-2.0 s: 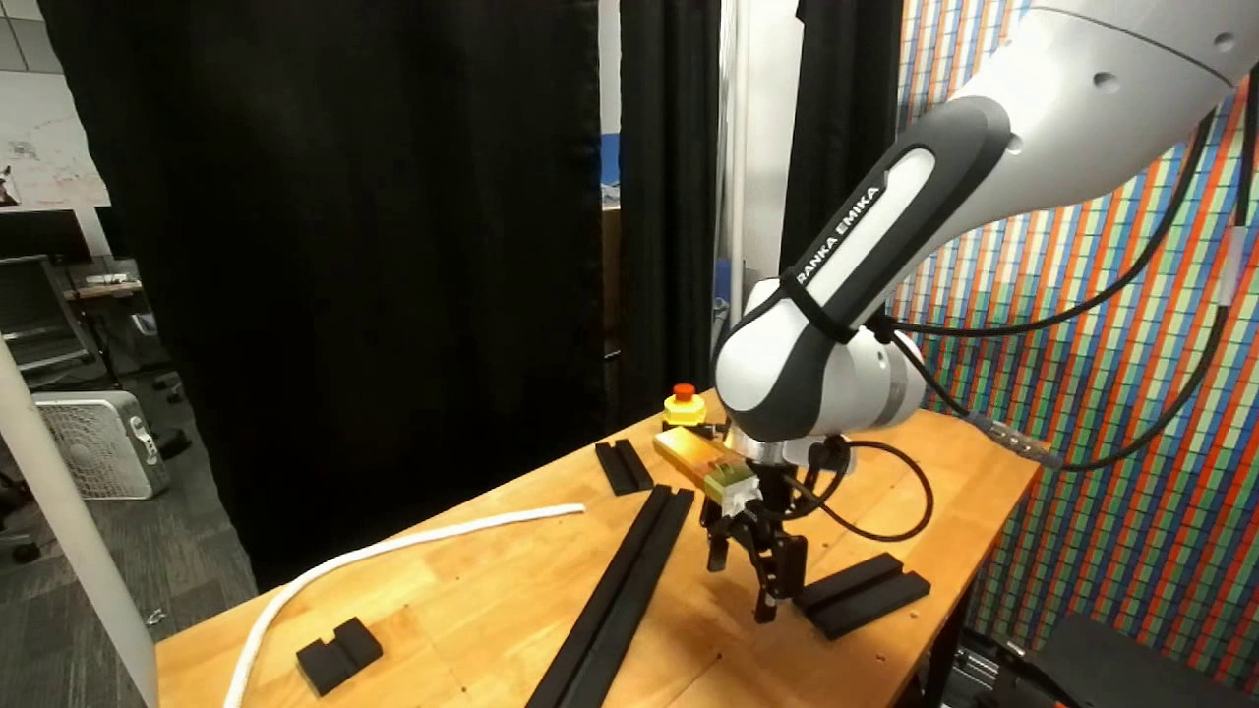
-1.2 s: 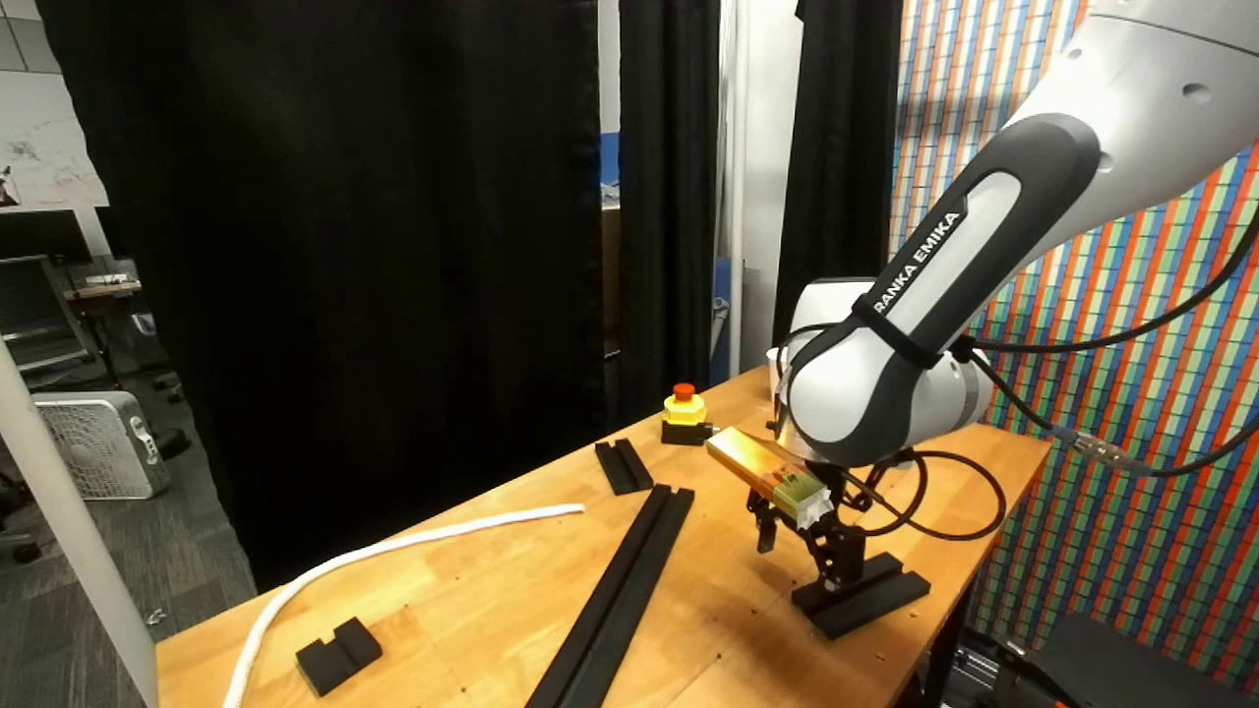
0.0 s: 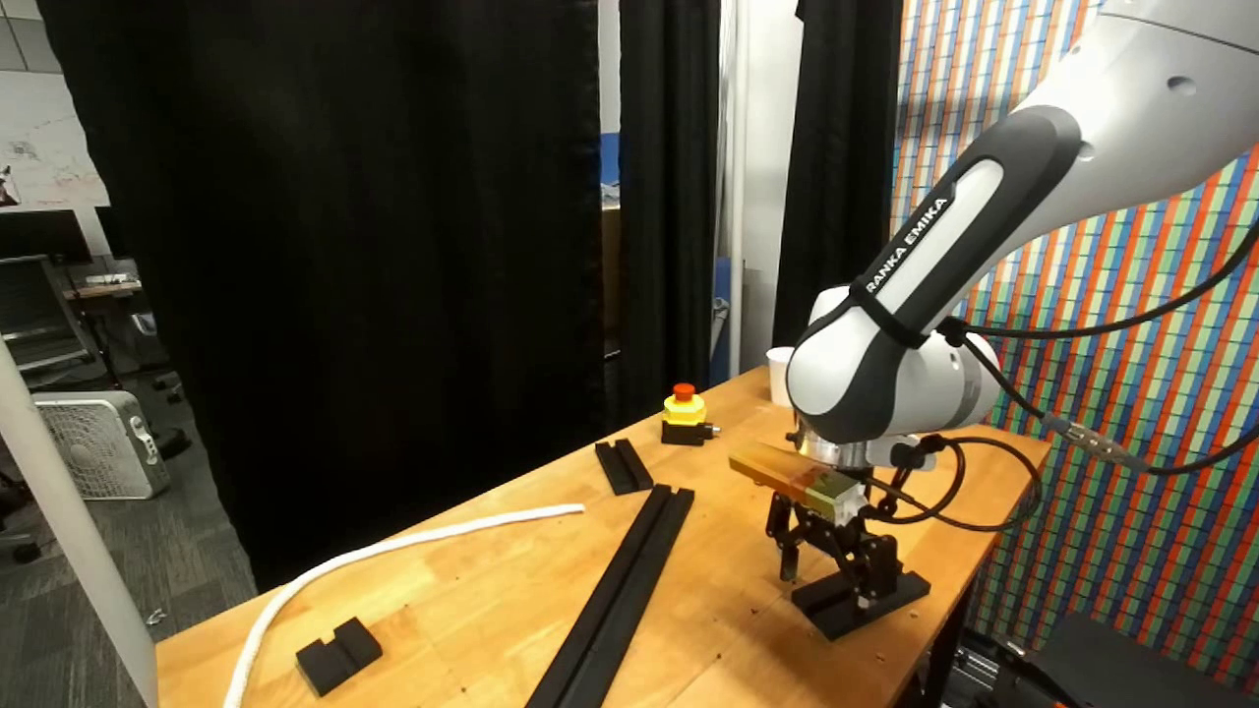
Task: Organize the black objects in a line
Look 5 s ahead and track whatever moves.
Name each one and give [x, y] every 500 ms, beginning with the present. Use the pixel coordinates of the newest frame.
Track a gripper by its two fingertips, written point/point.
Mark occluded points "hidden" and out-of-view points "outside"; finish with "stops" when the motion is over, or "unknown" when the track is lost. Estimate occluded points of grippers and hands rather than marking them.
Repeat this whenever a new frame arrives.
short black grooved block: [862, 594] [861, 594] [856, 588] [852, 577] [851, 558] [831, 502] [756, 436] [689, 429] [679, 438] [682, 455] [679, 463]
gripper: [854, 621]/[791, 580] [857, 638]/[795, 596] [841, 635]/[793, 596] [830, 619]/[789, 581] [841, 597]/[802, 565] [833, 533]/[793, 509] [763, 459]/[725, 442] [691, 448]/[653, 433] [697, 460]/[659, 449] [704, 476]/[666, 469] [697, 483]/[659, 477]

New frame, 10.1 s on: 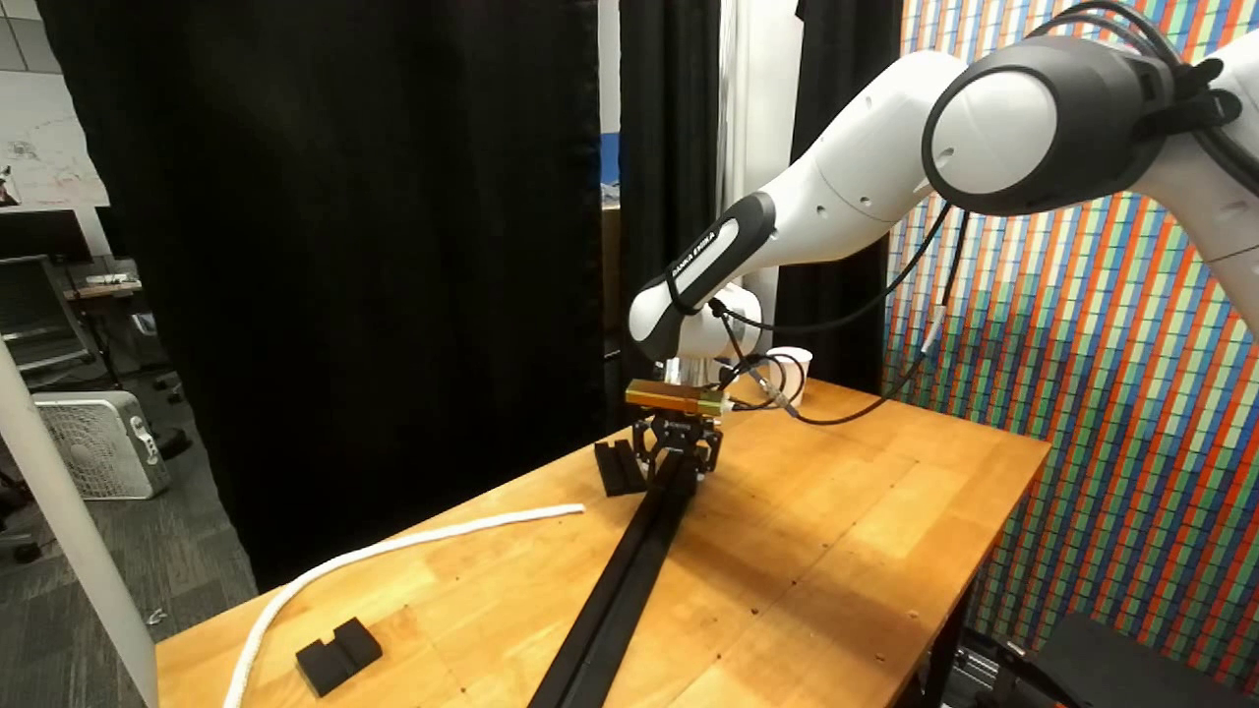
gripper: [695, 493]/[656, 486] [696, 495]/[657, 489] [696, 497]/[657, 492] [696, 503]/[656, 499] [693, 507]/[653, 501] [689, 509]/[649, 503] [687, 511]/[646, 505] [686, 512]/[645, 507] [693, 525]/[637, 516] [692, 489]/[634, 481] [712, 402]/[646, 402]

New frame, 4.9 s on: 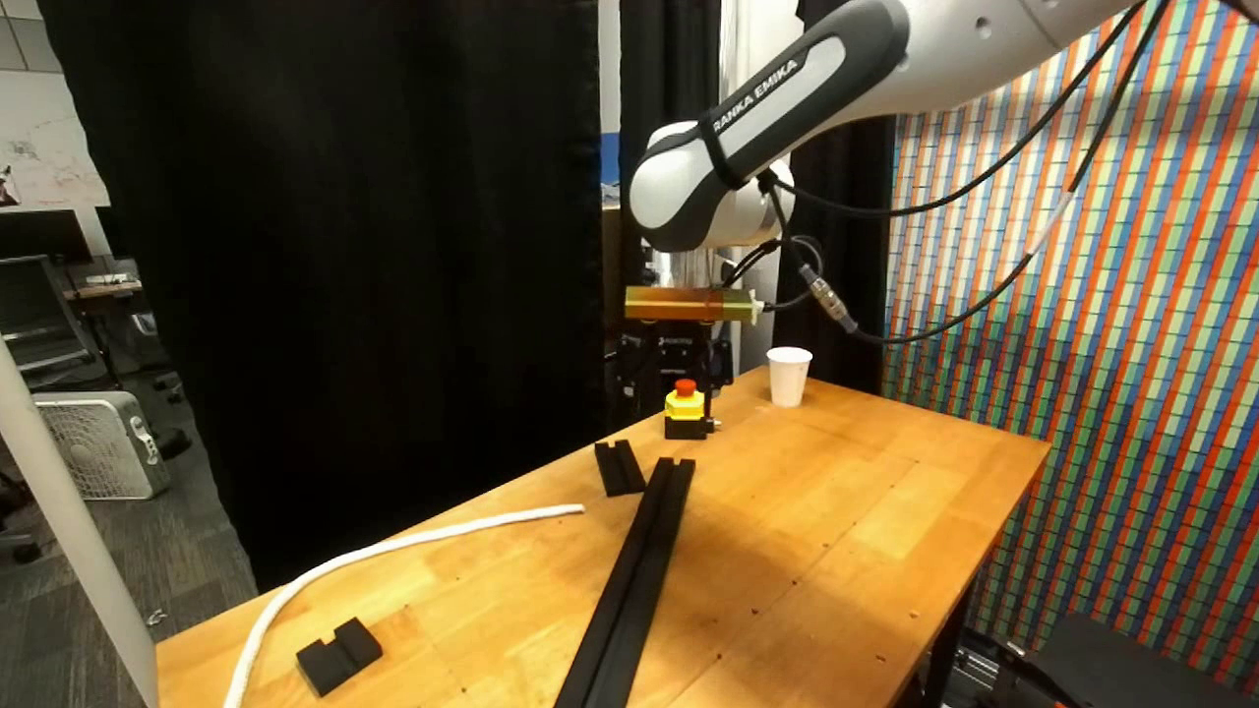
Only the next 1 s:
gripper: [707, 412]/[642, 411] [774, 349]/[704, 356] [917, 329]/[844, 340]

